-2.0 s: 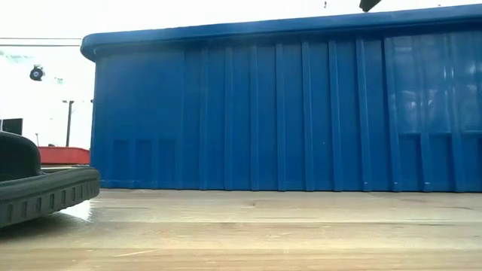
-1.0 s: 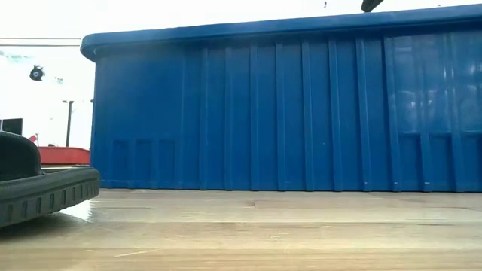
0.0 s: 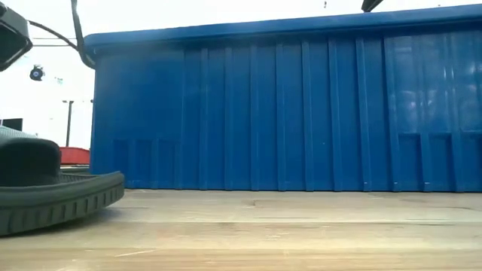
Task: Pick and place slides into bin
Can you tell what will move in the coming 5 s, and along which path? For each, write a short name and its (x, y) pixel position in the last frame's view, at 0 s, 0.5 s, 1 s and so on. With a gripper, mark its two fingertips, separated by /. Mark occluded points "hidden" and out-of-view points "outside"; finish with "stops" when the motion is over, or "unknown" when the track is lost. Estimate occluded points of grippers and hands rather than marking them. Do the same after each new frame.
black slide sandal: (47, 185) (47, 175) hidden hidden hidden hidden hidden hidden hidden hidden hidden
left gripper: outside outside outside outside outside (207, 87)/(218, 84) (217, 119)/(228, 117) (222, 140)/(237, 137) (212, 143)/(250, 137) (205, 100)/(246, 94) outside

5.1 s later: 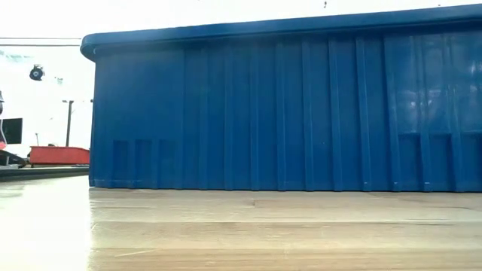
right gripper: outside (361, 5)/(368, 5) outside outside outside (319, 2)/(325, 7) (320, 6)/(326, 10) stops

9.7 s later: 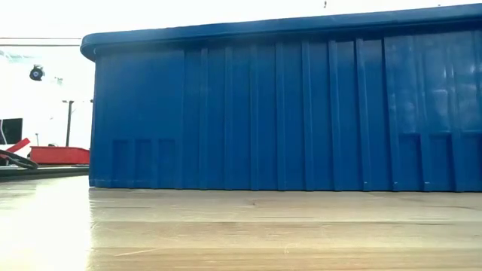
black slide sandal: hidden hidden hidden hidden (288, 9) (274, 9) (299, 17) hidden hidden hidden hidden
right gripper: outside outside outside outside outside outside outside outside (368, 96)/(379, 98) (376, 102)/(387, 104) (372, 103)/(383, 105)

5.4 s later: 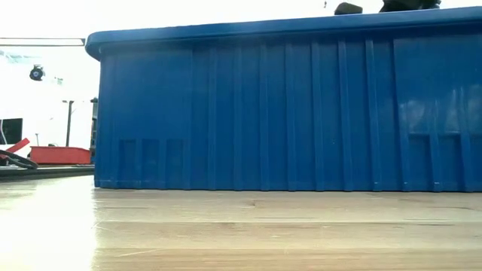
right gripper: (369, 104)/(380, 105) (372, 120)/(389, 122) (367, 128)/(395, 130) (361, 128)/(391, 130) (349, 113)/(376, 114) (340, 96)/(366, 98) (337, 96)/(363, 97) (348, 114)/(374, 116) (363, 124)/(389, 126) (358, 98)/(386, 100) outside

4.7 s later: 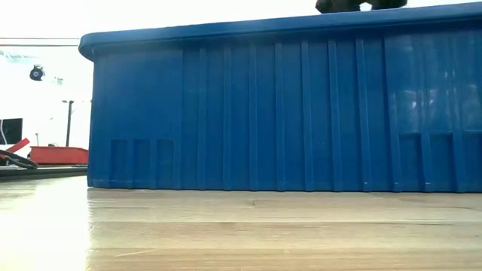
left gripper: outside outside outside outside outside outside outside outside outside (134, 12)/(138, 11) (106, 3)/(112, 2)

